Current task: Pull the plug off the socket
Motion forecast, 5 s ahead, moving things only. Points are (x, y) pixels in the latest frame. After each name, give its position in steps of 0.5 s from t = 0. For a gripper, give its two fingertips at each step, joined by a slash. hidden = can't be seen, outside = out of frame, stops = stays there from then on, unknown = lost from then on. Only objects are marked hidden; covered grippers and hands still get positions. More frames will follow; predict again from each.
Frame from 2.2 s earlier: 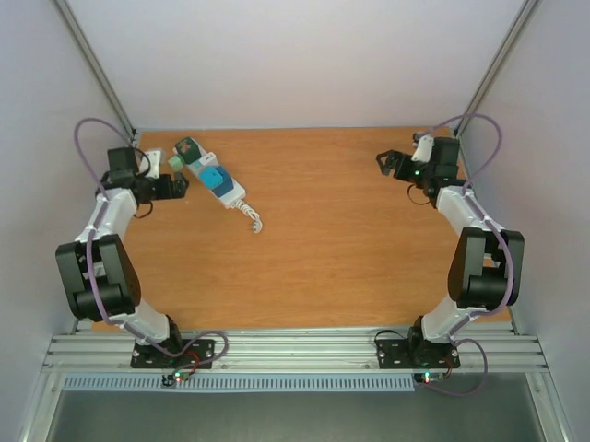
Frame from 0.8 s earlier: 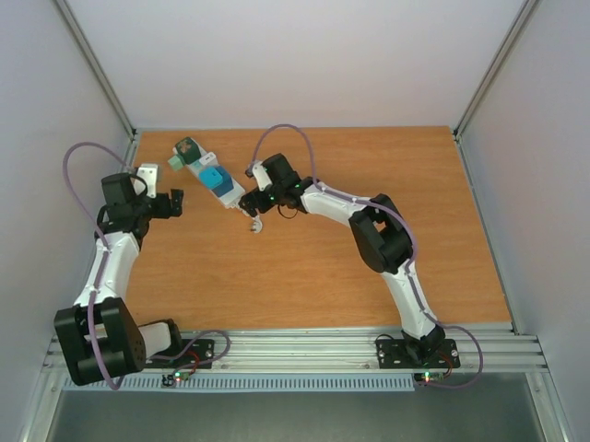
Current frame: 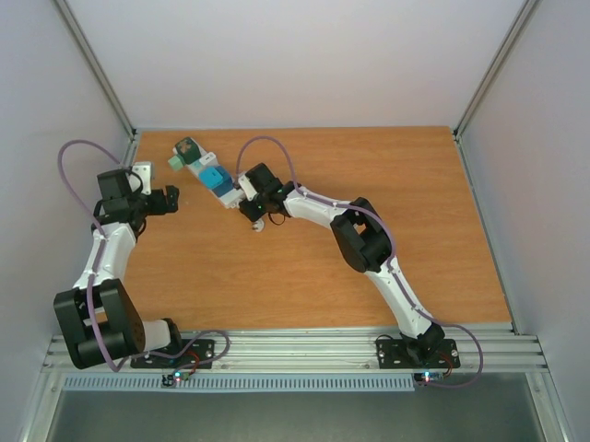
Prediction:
white power strip: (210, 174) (222, 184) (238, 195) (260, 209) (279, 222) (286, 227) (287, 227) (287, 227) (287, 227) (295, 234) (305, 244)
small light green plug: (175, 163) (188, 173) (205, 185) (227, 199) (246, 212) (251, 216) (251, 216) (251, 216) (251, 217) (258, 223) (265, 230)
dark green cube adapter: (188, 150) (200, 160) (216, 171) (238, 185) (258, 198) (264, 202) (264, 202) (264, 202) (264, 202) (272, 208) (280, 216)
blue cube adapter: (216, 180) (231, 190) (251, 201) (276, 217) (296, 233) (301, 239) (301, 239) (301, 239) (302, 239) (306, 248) (312, 261)
robot's left gripper: (146, 191)/(178, 191) (149, 186)/(180, 184) (156, 181)/(186, 183) (152, 176)/(184, 180) (162, 179)/(191, 183) (181, 180)/(209, 190) (203, 189)/(227, 203) (240, 181)/(259, 194) (257, 185)/(271, 196) (272, 197)/(281, 208) (268, 201)/(281, 217)
robot's right gripper: (240, 208)/(248, 202) (252, 214)/(257, 209) (279, 229)/(284, 224) (306, 245)/(310, 240) (324, 262)/(328, 257) (331, 282)/(342, 266) (304, 227)/(321, 209) (286, 200)/(303, 193) (295, 202)/(310, 205) (298, 224)/(311, 230) (301, 211)/(316, 214)

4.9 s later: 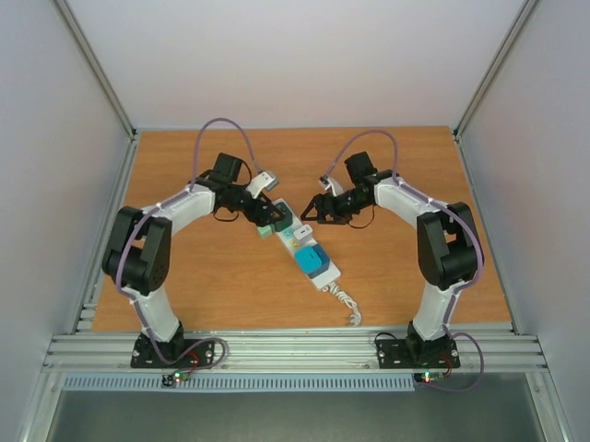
robot's left gripper: (271, 202)/(284, 217) (251, 221)/(265, 240) (254, 214)/(268, 232) (255, 219)/(267, 236) (257, 223)/(266, 237) (257, 214)/(267, 225) (256, 221)/(265, 232) (258, 227)/(263, 233) (255, 228)/(260, 234) stops
robot's right gripper: (301, 215)/(316, 218) (280, 207)/(299, 205) (268, 213)/(288, 208) (268, 213)/(285, 208) (265, 214)/(282, 208) (264, 213)/(281, 208) stops

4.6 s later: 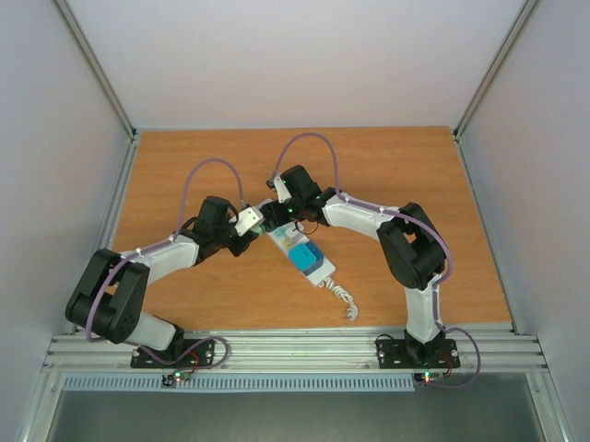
white power strip: (296, 243) (295, 243) (294, 243) (308, 237) (325, 235) (331, 236) stops
small light green plug: (257, 228) (255, 229) (254, 229) (264, 234) (280, 223) (255, 192) (216, 156) hidden hidden hidden hidden
dark green cube adapter: (272, 216) (270, 217) (269, 217) (287, 210) (308, 205) (314, 206) stops
blue cube adapter: (305, 258) (304, 258) (304, 258) (316, 254) (333, 252) (339, 253) stops
robot's left gripper: (253, 229)/(258, 235) (252, 229)/(257, 236) (250, 232)/(255, 238) (262, 234)/(266, 241) (276, 221)/(280, 228) (271, 196)/(276, 202) (211, 156)/(218, 159) (171, 156)/(179, 159) (161, 160)/(168, 165) (156, 157)/(174, 169) (167, 143)/(193, 159)
robot's right gripper: (260, 214)/(277, 208) (260, 214)/(276, 208) (259, 214)/(275, 208) (278, 206)/(294, 201) (299, 200)/(316, 196) (304, 201)/(327, 198) (320, 184)/(342, 183) (321, 191)/(342, 189) stops

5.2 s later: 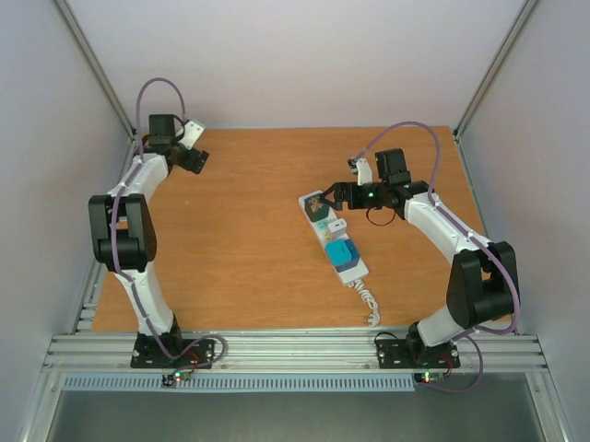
dark green cube adapter: (316, 207) (316, 207) (316, 207) (316, 207) (315, 207) (313, 207) (312, 206) (310, 205) (308, 204) stops
robot's left gripper: (180, 141)/(207, 158) (263, 158)/(281, 180) (287, 173)/(303, 196) (299, 184)/(313, 207) (304, 196)/(318, 218) (311, 199)/(320, 214) (311, 198)/(320, 212) (307, 198)/(317, 213) (306, 198)/(317, 212) (303, 198)/(314, 213) (302, 194)/(312, 208)
robot's right gripper: (321, 194)/(342, 193) (327, 208)/(348, 205) (329, 220)/(348, 217) (327, 224)/(341, 221) (326, 224)/(340, 221) (323, 223)/(337, 219) (323, 222)/(336, 219) (320, 221)/(333, 218) stops

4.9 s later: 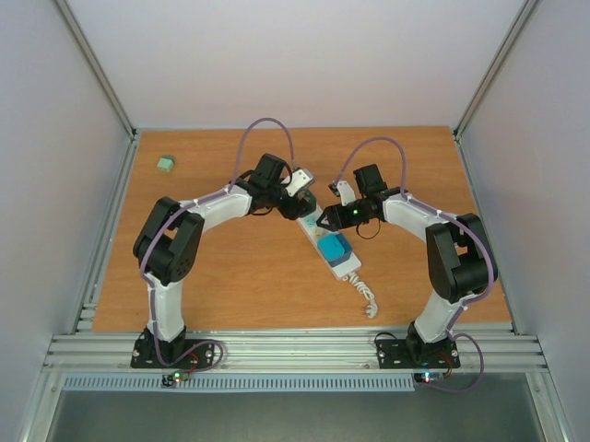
white power strip: (323, 233) (322, 233) (322, 233) (322, 233) (322, 233) (322, 233) (322, 233) (322, 233) (322, 233) (322, 233) (305, 231)
dark green cube adapter: (304, 203) (305, 193) (291, 178) (252, 160) (218, 152) (204, 153) (204, 158) (201, 159) (196, 159) stops
blue cube adapter: (334, 249) (332, 248) (332, 248) (332, 248) (332, 248) (332, 248) (332, 248) (332, 248) (332, 248) (332, 248) (317, 245)
robot's left gripper: (302, 195)/(312, 209) (312, 190)/(321, 204) (286, 171)/(298, 184) (253, 156)/(266, 166) (199, 143)/(213, 145) (197, 152)/(209, 151) (198, 159)/(209, 156) (196, 161)/(209, 156) (188, 164)/(206, 158) (177, 154)/(201, 152) (212, 165)/(233, 180)
robot's right gripper: (317, 221)/(330, 217) (316, 220)/(329, 217) (316, 220)/(329, 217) (316, 220)/(329, 217) (316, 220)/(329, 217) (316, 220)/(329, 217) (316, 220)/(329, 217) (316, 220)/(329, 217) (316, 220)/(329, 217) (315, 220)/(329, 217) (299, 219)/(313, 214)

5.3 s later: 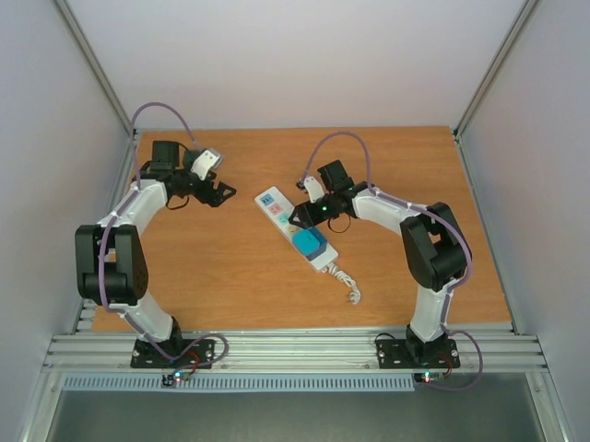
white power strip: (296, 229) (278, 236) (276, 238) (276, 239) (276, 239) (276, 239) (276, 239) (276, 239) (277, 240) stops
blue cube adapter: (309, 243) (297, 249) (296, 250) (297, 250) (297, 250) (297, 250) (297, 250) (297, 250) (299, 248) (304, 246) (305, 243)
robot's left gripper: (218, 176)/(237, 192) (228, 185)/(243, 203) (228, 191)/(244, 208) (227, 188)/(244, 207) (260, 197)/(269, 228) (283, 219)/(281, 255) (290, 242)/(285, 272) (292, 235)/(291, 249) (301, 236)/(299, 247) (305, 236)/(303, 244) (296, 232)/(294, 238)
robot's right gripper: (289, 220)/(302, 213) (270, 229)/(281, 220) (267, 228)/(281, 217) (282, 217)/(297, 202) (305, 255)/(318, 235) (304, 255)/(315, 229) (308, 260)/(319, 233) (309, 263)/(319, 235) (306, 264)/(316, 237) (297, 258)/(309, 232) (292, 257)/(303, 231)

